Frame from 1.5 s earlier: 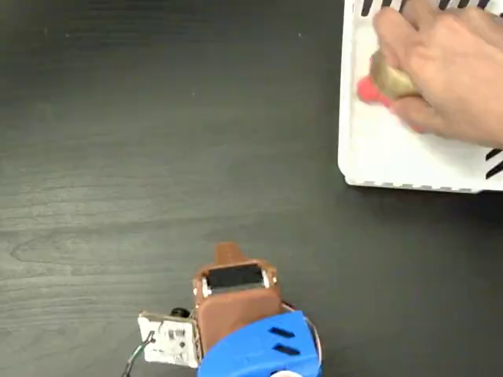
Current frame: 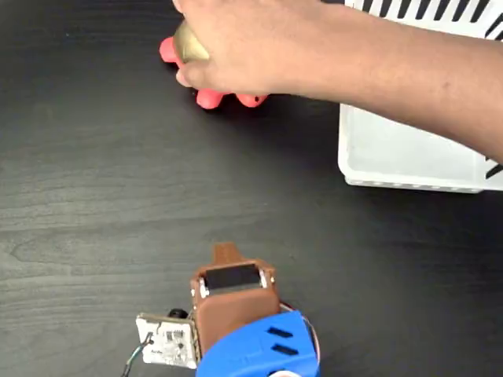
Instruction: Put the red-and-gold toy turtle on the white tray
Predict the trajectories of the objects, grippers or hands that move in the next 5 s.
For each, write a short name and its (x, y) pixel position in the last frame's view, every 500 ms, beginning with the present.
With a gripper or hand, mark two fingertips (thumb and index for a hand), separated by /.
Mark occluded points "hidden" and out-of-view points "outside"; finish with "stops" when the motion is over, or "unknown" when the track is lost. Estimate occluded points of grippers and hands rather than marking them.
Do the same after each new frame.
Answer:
human hand: (179, 78)/(179, 8) outside outside outside outside outside outside outside (271, 2)/(224, 17) (242, 25)/(174, 31) outside

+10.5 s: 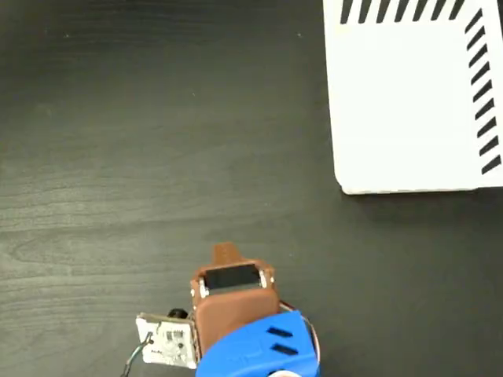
robot gripper: (224, 243)/(226, 250) (224, 243)/(226, 250) (224, 243)/(226, 250) (224, 243)/(226, 250) (224, 243)/(226, 250) (224, 243)/(226, 250) (224, 243)/(226, 250) (222, 243)/(224, 250) (217, 240)/(219, 246) (197, 151)/(198, 162) (166, 71)/(170, 106)

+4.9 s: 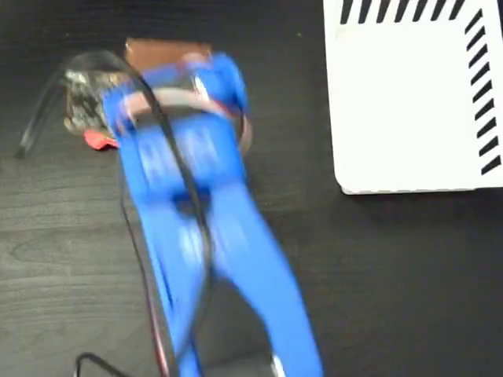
red-and-gold toy turtle: (142, 115) (142, 115) (142, 115) (142, 115) (142, 116) (144, 115) (157, 96) (216, 70) (373, 33) (399, 42) (424, 51)
robot gripper: (171, 74)/(174, 102) (132, 57)/(144, 132) (126, 66)/(134, 151) (132, 71)/(131, 149) (134, 75)/(131, 147) (135, 80)/(134, 143) (147, 61)/(147, 128) (205, 35)/(204, 102) (364, 2)/(357, 64) (394, 9)/(385, 72) (424, 16)/(413, 80)

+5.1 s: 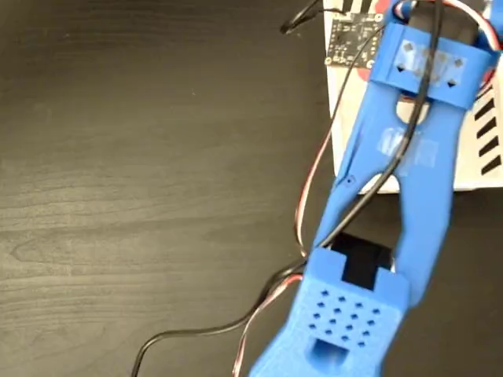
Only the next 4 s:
red-and-gold toy turtle: (422, 51) (415, 66) (408, 88) (411, 93) stops
robot gripper: (422, 16)/(411, 80) (415, 31)/(404, 96) (408, 53)/(397, 118) (417, 44)/(402, 122) (415, 20)/(399, 94) (367, 9)/(354, 56) (231, 117)/(233, 135) (238, 216)/(239, 223) (245, 245)/(246, 251)

